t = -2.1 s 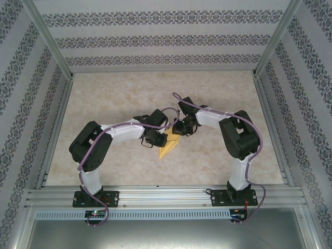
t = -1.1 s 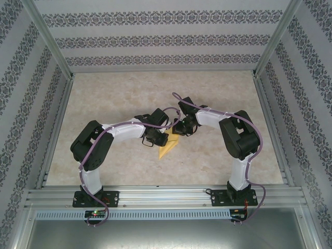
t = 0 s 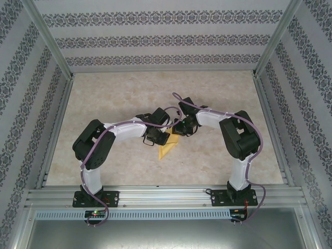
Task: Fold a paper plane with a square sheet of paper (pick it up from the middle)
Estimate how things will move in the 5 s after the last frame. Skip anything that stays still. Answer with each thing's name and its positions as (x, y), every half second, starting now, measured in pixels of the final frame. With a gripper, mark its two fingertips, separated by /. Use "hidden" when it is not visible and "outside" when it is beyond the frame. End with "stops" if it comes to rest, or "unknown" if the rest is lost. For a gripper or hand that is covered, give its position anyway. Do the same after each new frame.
robot's left gripper: (164, 142)/(164, 142) (164, 140)/(166, 141) (168, 156)/(174, 162) (168, 155)/(173, 163) (169, 154)/(171, 156) (171, 152)/(171, 153) (167, 153)/(168, 153) (169, 154)/(170, 154) (167, 151)/(170, 152) (167, 149)/(168, 150) (166, 149)/(166, 149)
robot's right gripper: (174, 134)/(175, 134) (179, 130)/(182, 132) (189, 138)/(193, 141) (189, 140)/(194, 142) (189, 139)/(194, 142) (185, 136)/(189, 138) (173, 132)/(175, 132) (169, 135)/(170, 136) stops

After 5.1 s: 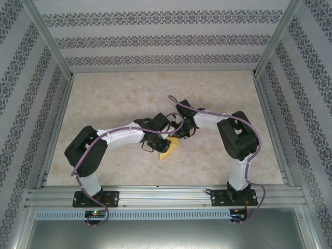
robot's right gripper: (170, 137)/(171, 137) (170, 137)/(171, 137) (170, 137)/(171, 137) (170, 137)/(171, 137) (170, 137)/(171, 137) (170, 137)/(172, 137) (176, 130)/(181, 131) (170, 146)/(174, 143) (169, 151)/(172, 145) (170, 149)/(172, 143) (169, 152)/(171, 148)

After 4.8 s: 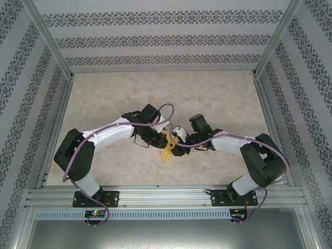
robot's right gripper: (169, 151)/(171, 146) (170, 149)/(170, 148) (170, 148)/(170, 148) (170, 149)/(171, 148) (171, 148)/(171, 148) (171, 148)/(171, 148) (173, 139)/(175, 137) (170, 132)/(170, 132) (173, 139)/(173, 139) stops

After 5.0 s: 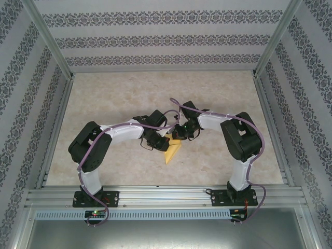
robot's right gripper: (173, 139)/(174, 139) (173, 139)/(173, 139) (173, 139)/(173, 139) (176, 134)/(176, 134) (175, 136)/(175, 136) (176, 137)/(176, 137) (176, 137)/(176, 137) (178, 135)/(178, 135) (170, 154)/(171, 154) (163, 159)/(164, 159) (166, 161)/(166, 161)

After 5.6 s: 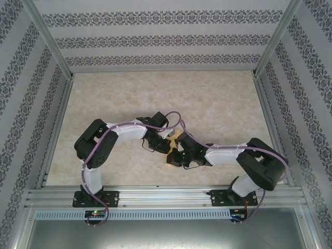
robot's left gripper: (168, 153)/(168, 153) (167, 153)/(167, 153) (167, 152)/(167, 152) (168, 153)/(168, 153) (168, 153)/(168, 153) (168, 153)/(168, 153) (168, 152)/(168, 153) (168, 152)/(168, 153) (167, 151)/(168, 152) (163, 147)/(167, 149) (166, 150)/(166, 150)
robot's right gripper: (167, 162)/(167, 162) (167, 154)/(167, 154) (168, 154)/(169, 154) (173, 157)/(173, 157) (176, 153)/(176, 153) (176, 144)/(176, 144) (177, 147)/(177, 147) (180, 144)/(180, 145) (177, 141)/(177, 141) (172, 149)/(172, 149) (168, 147)/(168, 147)

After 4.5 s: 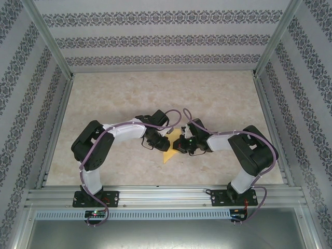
yellow sheet of paper: (171, 143) (170, 141) (169, 140) (169, 140) (169, 140) (169, 139) stops
robot's left gripper: (163, 148)/(167, 150) (165, 147)/(166, 148) (164, 155)/(164, 155) (161, 156)/(161, 156) (157, 159)/(158, 159) (151, 156)/(152, 156) (160, 145)/(161, 145) (158, 144)/(158, 144) (158, 144)/(158, 144) (154, 138)/(160, 139) (155, 150)/(163, 153)
robot's right gripper: (172, 149)/(172, 149) (168, 147)/(169, 147) (167, 146)/(168, 146) (168, 146)/(168, 146) (168, 146)/(169, 146) (168, 145)/(168, 145) (177, 140)/(180, 142) (172, 144)/(176, 147) (169, 141)/(173, 144) (167, 142)/(167, 142) (166, 140)/(166, 141)

